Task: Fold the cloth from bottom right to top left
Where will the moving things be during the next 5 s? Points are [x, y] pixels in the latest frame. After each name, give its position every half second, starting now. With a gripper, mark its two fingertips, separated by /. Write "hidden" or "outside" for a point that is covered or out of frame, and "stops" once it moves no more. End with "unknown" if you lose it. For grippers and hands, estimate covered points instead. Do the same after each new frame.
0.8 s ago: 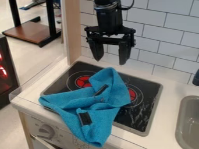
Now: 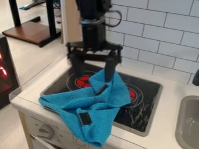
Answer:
blue cloth: [93, 105] [93, 105] [93, 105] [93, 105] [93, 105] [93, 105] [94, 102] [97, 94] [104, 83] [109, 79] [109, 77]
black gripper: [78, 77]/[108, 82] [66, 103]/[96, 107] [60, 119]/[90, 122] [63, 123]/[93, 124] [68, 126]/[90, 128] [77, 125]/[88, 127] [83, 118]/[90, 119] [97, 94]/[104, 95] [111, 73]/[118, 74] [115, 70]/[121, 70] [115, 70]/[121, 71]

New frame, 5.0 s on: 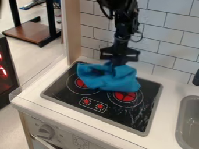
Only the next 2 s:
blue cloth: [109, 77] [110, 75] [110, 74] [112, 76] [115, 76]
black gripper: [115, 70]/[121, 71] [114, 70]/[120, 71] [111, 71]/[118, 72] [106, 72]/[124, 74] [109, 66]/[130, 66]

